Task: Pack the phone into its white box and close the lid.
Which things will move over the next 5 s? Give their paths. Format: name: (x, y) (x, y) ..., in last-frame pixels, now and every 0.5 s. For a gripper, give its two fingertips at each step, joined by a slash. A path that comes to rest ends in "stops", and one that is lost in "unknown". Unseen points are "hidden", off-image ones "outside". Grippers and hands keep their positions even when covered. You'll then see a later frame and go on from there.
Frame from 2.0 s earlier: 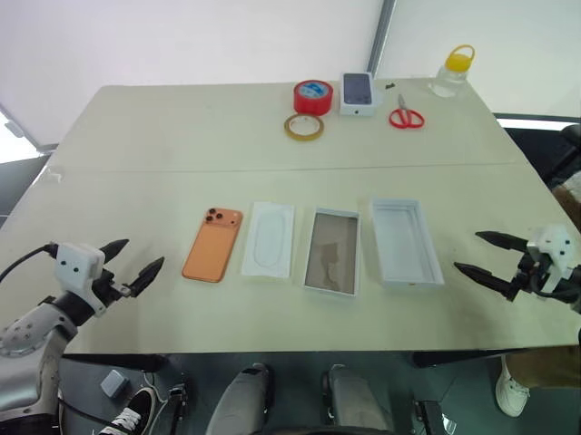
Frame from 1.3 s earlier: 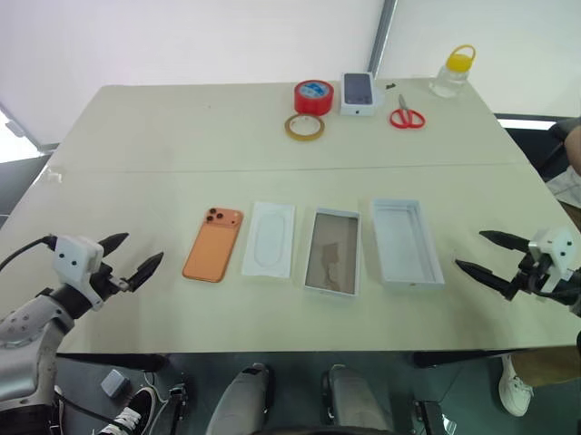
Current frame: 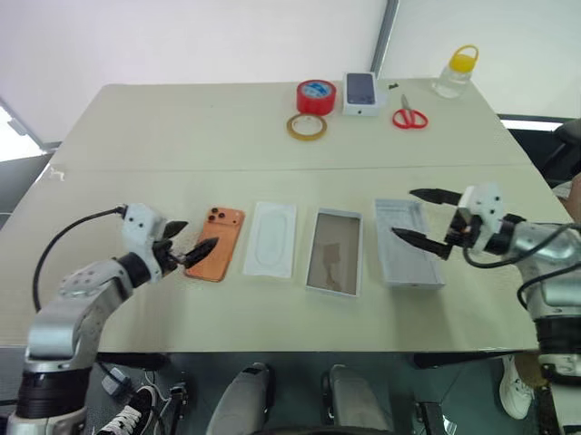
white insert tray: (269, 239) (269, 239) (269, 239) (281, 241) (276, 227) (271, 210) (280, 202) (293, 210) (303, 219) stops
white box base with brown interior: (333, 252) (333, 252) (333, 252) (336, 252) (336, 252) (327, 242) (314, 235) (308, 232) stops
left gripper: (188, 222)/(219, 237) (242, 231)/(265, 235) (265, 245)/(280, 241) (264, 251)/(269, 248) (257, 237)/(261, 235) (253, 221)/(258, 218) (261, 215)/(266, 213) (274, 222)/(280, 220) (284, 227)/(294, 223) (251, 205)/(279, 206) (194, 177)/(229, 190)
right gripper: (409, 191)/(391, 228) (375, 197)/(362, 239) (369, 201)/(359, 244) (369, 201)/(358, 245) (326, 263)/(325, 309) (320, 273)/(319, 285) (323, 254)/(320, 265) (344, 228)/(337, 248) (356, 211)/(346, 236) (303, 208)/(303, 211) (295, 243)/(295, 246)

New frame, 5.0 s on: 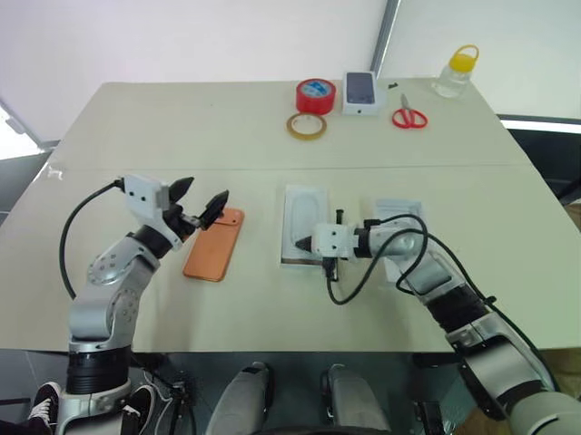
orange phone: (213, 244) (213, 244) (213, 244) (214, 244) (217, 246) (218, 239) (219, 241) (215, 234) (212, 227) (215, 225) (216, 224)
white insert tray: (305, 223) (300, 232) (300, 236) (301, 236) stops
left gripper: (194, 177)/(229, 190) (190, 190)/(223, 201) (181, 221)/(208, 225) (185, 240)/(208, 241) (199, 245)/(221, 239) (214, 245)/(231, 237) (223, 249)/(231, 247) (221, 242)/(228, 239) (220, 235)/(225, 231) stops
right gripper: (295, 243)/(295, 246) (283, 224)/(283, 226) (248, 230)/(248, 232) (231, 242)/(231, 245) (233, 242)/(233, 245) (236, 241)/(236, 244) (237, 241)/(237, 244) (260, 245)/(260, 260) (282, 249)/(283, 277) (294, 253)/(296, 283) (299, 262)/(300, 281)

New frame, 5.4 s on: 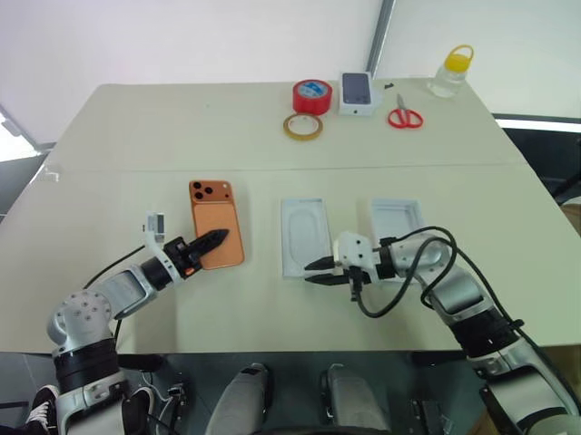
orange phone: (217, 224) (218, 223) (223, 214) (248, 213) (259, 224) (267, 229) (267, 233) (269, 233) (288, 236) (348, 245) (372, 249)
white insert tray: (305, 237) (303, 237) (275, 235) (269, 234) (267, 233) (267, 234) (267, 234) (269, 234) (288, 237) (348, 246) (372, 250)
white box base with brown interior: (305, 238) (303, 238) (275, 236) (269, 236) (267, 235) (267, 235) (267, 236) (269, 236) (288, 238) (348, 247) (372, 251)
white box lid with orange phone picture: (406, 243) (406, 243) (406, 243) (406, 243) (406, 243) (406, 243) (406, 243) (407, 243) (411, 245) (441, 251) (449, 251)
left gripper: (224, 233)/(230, 230) (226, 232)/(231, 229) (231, 222)/(237, 219) (254, 223)/(260, 219) (257, 230)/(273, 223) (251, 230)/(271, 222) (237, 229)/(257, 222) (241, 228)/(250, 227) (263, 231)/(264, 234) (321, 239)/(323, 242) (343, 242)/(345, 245)
right gripper: (303, 268)/(304, 279) (302, 271)/(302, 278) (271, 268)/(270, 274) (297, 228)/(293, 249) (316, 216)/(309, 239) (316, 214)/(308, 237) (310, 214)/(303, 237) (306, 222)/(302, 233) (316, 230)/(315, 233) (373, 239)/(373, 242) (395, 243)/(395, 246)

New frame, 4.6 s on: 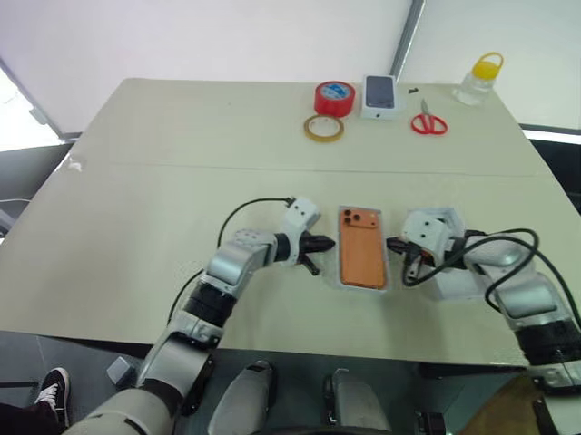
orange phone: (361, 247) (374, 249) (370, 248) (369, 248) (369, 248) (369, 248) (369, 248) (364, 247) stops
white insert tray: (361, 248) (375, 250) (371, 249) (370, 248) (369, 248) (369, 248) (369, 248) (365, 247) stops
white box base with brown interior: (361, 249) (375, 251) (371, 250) (370, 249) (369, 249) (369, 249) (369, 249) (365, 247) stops
white box lid with orange phone picture: (448, 253) (449, 250) (446, 248) (445, 247) (449, 242) (457, 241) (464, 243) (457, 238) stops
left gripper: (333, 241)/(336, 244) (345, 242)/(348, 245) (340, 243)/(343, 245) (333, 240)/(336, 243) (307, 224)/(312, 230) (282, 210)/(296, 228) (260, 214)/(273, 246) (263, 218)/(277, 254) (266, 217)/(279, 256) (268, 216)/(283, 252) (271, 215)/(288, 250)
right gripper: (386, 241)/(386, 244) (398, 244)/(398, 247) (392, 240)/(392, 243) (391, 238)/(391, 241) (405, 219)/(402, 222) (420, 221)/(410, 223) (434, 235)/(420, 237) (435, 223)/(426, 234) (425, 239)/(405, 244) (426, 239)/(405, 244) (424, 239)/(413, 244)

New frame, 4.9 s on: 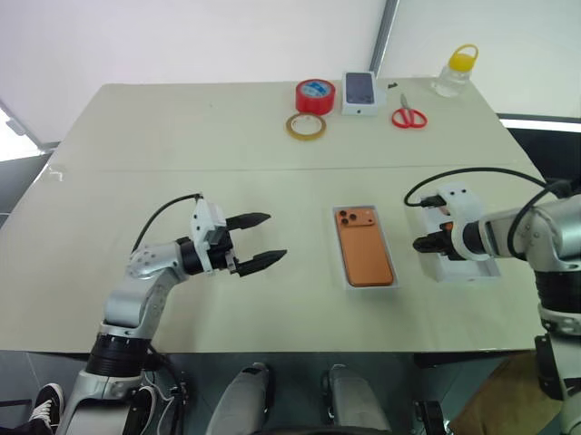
white box lid with orange phone picture: (458, 238) (458, 235) (436, 197) (399, 177) (353, 203) (325, 226) (327, 231) (328, 235) (339, 239) (355, 251) (358, 253)
left gripper: (271, 216)/(288, 251) (270, 213)/(287, 248) (269, 210)/(287, 244) (268, 206)/(287, 238) (266, 199)/(287, 229) (269, 198)/(290, 225) (287, 211)/(301, 229) (305, 224)/(311, 232) (326, 224)/(329, 226) (328, 225)/(330, 227) (311, 252)/(314, 255)
right gripper: (424, 239)/(412, 245) (426, 239)/(419, 241) (411, 201)/(406, 203) (382, 181)/(377, 182) (346, 208)/(340, 208) (323, 230)/(316, 228) (324, 228)/(316, 224) (326, 227)/(316, 221) (363, 192)/(355, 185) (399, 193)/(397, 195) (380, 226)/(379, 227)

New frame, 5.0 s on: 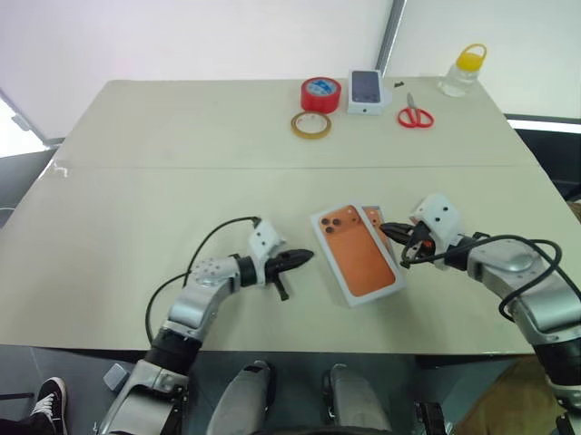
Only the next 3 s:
white box lid with orange phone picture: (358, 253) (365, 248) (371, 245) (373, 246) (371, 246) stops
left gripper: (311, 252)/(314, 255) (325, 240)/(328, 242) (334, 233)/(337, 235) (338, 231)/(340, 233) (323, 217)/(325, 219) (335, 207)/(338, 208) (298, 198)/(314, 212)
right gripper: (380, 226)/(379, 227) (387, 226)/(386, 228) (393, 226)/(392, 229) (396, 228)/(395, 231) (404, 200)/(403, 202) (384, 229)/(383, 231) (378, 209)/(365, 225)

